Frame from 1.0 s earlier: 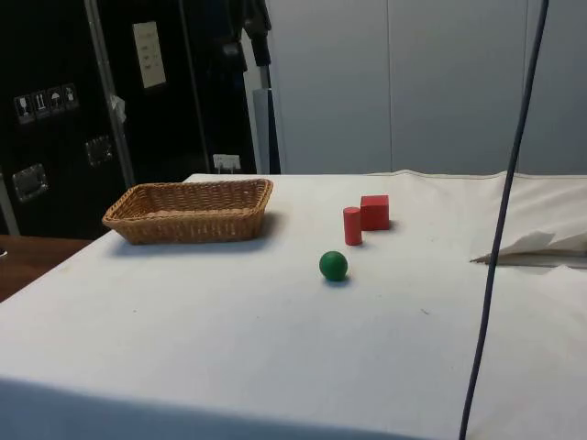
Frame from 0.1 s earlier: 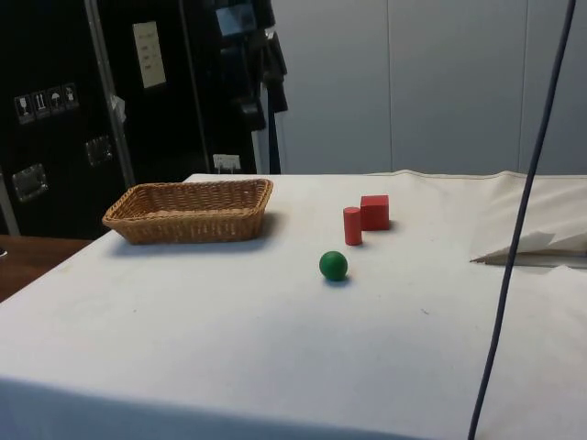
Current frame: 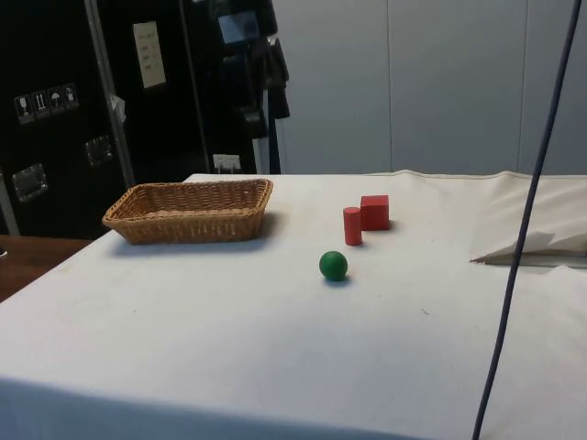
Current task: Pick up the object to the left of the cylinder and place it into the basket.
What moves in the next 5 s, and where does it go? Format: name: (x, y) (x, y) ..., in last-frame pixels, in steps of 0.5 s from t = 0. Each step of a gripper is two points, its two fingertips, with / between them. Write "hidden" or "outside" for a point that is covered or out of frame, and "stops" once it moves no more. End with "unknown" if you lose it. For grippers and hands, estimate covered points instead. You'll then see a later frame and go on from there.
green ball: (333, 266) (333, 266) (333, 266) (333, 266) (333, 266) (333, 266) (333, 266) (329, 257) (326, 249) (317, 236) (293, 212)
black robot gripper: (260, 137)/(283, 115) (271, 163)/(292, 138) (286, 186)/(303, 159) (307, 211)/(320, 182) (321, 233)/(334, 203) (325, 252)/(338, 222) (329, 270)/(341, 240) (325, 265)/(336, 239) (321, 259)/(330, 238) (312, 248)/(320, 231) (286, 224)/(296, 207)

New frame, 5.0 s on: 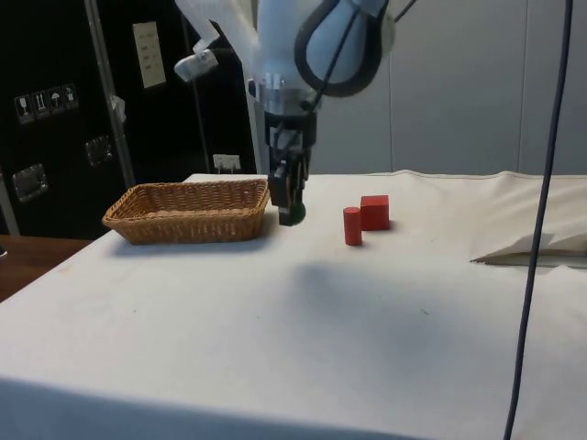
green ball: (293, 212) (271, 192) (249, 183) (230, 184) (223, 195) (223, 203) stops
black robot gripper: (286, 224)/(296, 207) (264, 203)/(274, 190) (242, 193)/(253, 181) (224, 193)/(234, 182) (217, 205)/(227, 192) (213, 215)/(227, 197) (207, 220)/(228, 191) (208, 210)/(229, 183) (213, 189)/(233, 165) (221, 167)/(241, 144) (227, 154)/(247, 133)

